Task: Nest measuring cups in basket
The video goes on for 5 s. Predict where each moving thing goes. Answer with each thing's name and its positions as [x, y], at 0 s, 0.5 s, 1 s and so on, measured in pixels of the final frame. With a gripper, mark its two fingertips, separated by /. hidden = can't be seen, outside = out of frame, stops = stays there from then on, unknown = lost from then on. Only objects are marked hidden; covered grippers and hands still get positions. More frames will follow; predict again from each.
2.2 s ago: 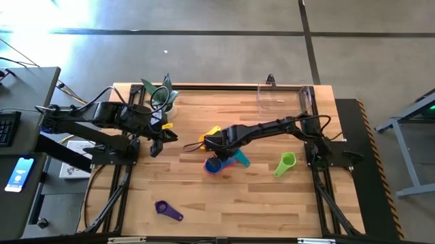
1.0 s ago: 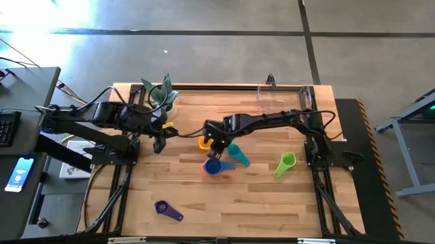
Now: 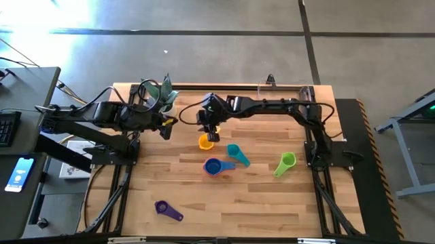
yellow measuring cup: [209, 138] [209, 138] [209, 138] [209, 138] [209, 138] [212, 136] [214, 142] [216, 155] [218, 163] stops
robot's right gripper: [198, 131]/[197, 126] [201, 137]/[200, 133] [203, 138]/[203, 134] [205, 137]/[204, 133] [206, 136]/[206, 135] [209, 131]/[209, 131] [213, 138]/[213, 138] [215, 155]/[215, 155] [216, 159]/[216, 159] [216, 160]/[217, 159] [220, 162]/[221, 159]

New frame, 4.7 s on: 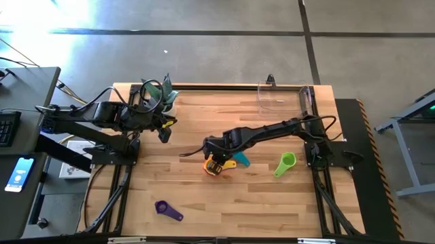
green measuring cup: [286, 163] [286, 163] [286, 163] [286, 163] [286, 163] [286, 164] [286, 165] [286, 165] [285, 165] [275, 164] [256, 157]
robot's left gripper: [176, 118]/[177, 120] [176, 119]/[177, 121] [176, 122]/[177, 124] [177, 125]/[178, 127] [177, 125]/[178, 127] [177, 125]/[178, 127] [177, 125]/[178, 127] [177, 124]/[177, 126] [177, 122]/[177, 124] [177, 122]/[177, 124] [177, 130]/[178, 131]
robot's right gripper: [216, 160]/[217, 158] [225, 164]/[227, 161] [235, 169]/[238, 167] [253, 171]/[256, 169] [262, 165]/[265, 163] [277, 160]/[280, 159] [282, 158]/[285, 158] [280, 160]/[285, 159] [280, 161]/[280, 161] [266, 160]/[266, 160] [249, 151]/[249, 151]

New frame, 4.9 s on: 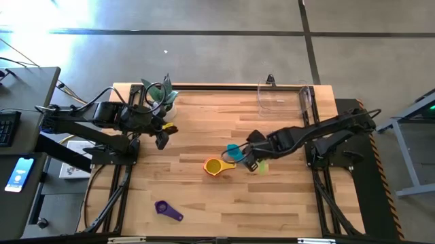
green measuring cup: [260, 157] [237, 154] [218, 153] [219, 162] [219, 164] stops
robot's left gripper: [177, 128]/[178, 129] [177, 133]/[178, 134] [177, 133]/[178, 134] [177, 132]/[178, 133] [177, 130]/[178, 132] [177, 131]/[178, 132] [174, 132]/[175, 133] [172, 141]/[172, 143] [163, 155]/[163, 157] [161, 159]/[161, 161] [161, 157]/[163, 161]
robot's right gripper: [252, 153]/[252, 153] [230, 150]/[230, 150] [216, 160]/[216, 160] [218, 172]/[218, 172] [219, 171]/[218, 171] [219, 171]/[218, 168] [223, 164]/[222, 161] [230, 148]/[232, 145] [240, 145]/[242, 142] [237, 142]/[239, 140] [235, 143]/[238, 139]

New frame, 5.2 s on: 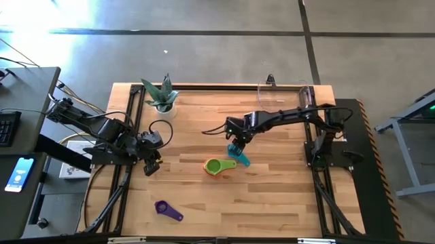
teal measuring cup: [237, 154] [237, 154] [236, 151] [233, 149] [221, 151] [220, 160] [220, 163] stops
robot's left gripper: [161, 157]/[163, 162] [161, 157]/[163, 161] [162, 156]/[163, 160] [162, 156]/[163, 160] [162, 157]/[164, 160] [162, 157]/[165, 160] [162, 157]/[165, 159] [162, 157]/[165, 159] [162, 157]/[165, 159] [162, 157]/[165, 160] [163, 180]/[166, 184]
robot's right gripper: [236, 145]/[239, 141] [234, 148]/[236, 144] [235, 147]/[235, 147] [232, 140]/[232, 140] [217, 144]/[217, 144] [213, 154]/[213, 154] [213, 160]/[213, 160] [211, 161]/[211, 161] [212, 161]/[211, 160] [214, 161]/[213, 158] [217, 165]/[216, 162]

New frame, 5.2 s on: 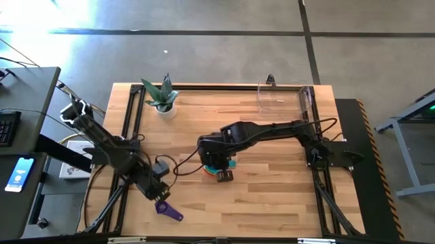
purple measuring cup: [168, 210] [168, 210] [168, 210] [171, 208] [179, 203] [187, 198] [196, 190] [208, 178] [220, 166] stops
robot's left gripper: [162, 186]/[165, 189] [163, 197]/[165, 201] [163, 196]/[165, 201] [162, 196]/[163, 201] [164, 200]/[164, 201] [171, 198]/[171, 198] [192, 182]/[192, 182] [208, 162]/[209, 162] stops
robot's right gripper: [214, 166]/[213, 163] [214, 166]/[215, 163] [215, 170]/[216, 167] [216, 173]/[216, 170] [215, 171]/[216, 168] [214, 169]/[215, 166] [215, 141]/[217, 138] [219, 121]/[221, 118] [221, 118]/[223, 115] stops

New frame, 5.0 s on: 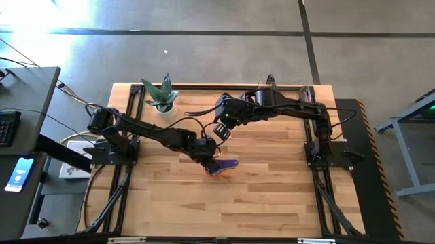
robot's left gripper: [211, 162]/[212, 162] [210, 163]/[212, 165] [208, 161]/[210, 163] [197, 156]/[198, 159] [177, 161]/[177, 165] [180, 161]/[180, 164] [173, 144]/[173, 148] [170, 144]/[169, 147] [170, 145]/[170, 149] [169, 155]/[168, 159] [169, 155]/[168, 158]
robot's right gripper: [223, 119]/[225, 117] [223, 119]/[225, 117] [226, 120]/[227, 117] [229, 122]/[230, 119] [228, 130]/[230, 128] [225, 137]/[227, 134] [225, 137]/[227, 134] [225, 137]/[227, 135] [225, 137]/[227, 134] [225, 136]/[227, 134] [225, 142]/[227, 138]

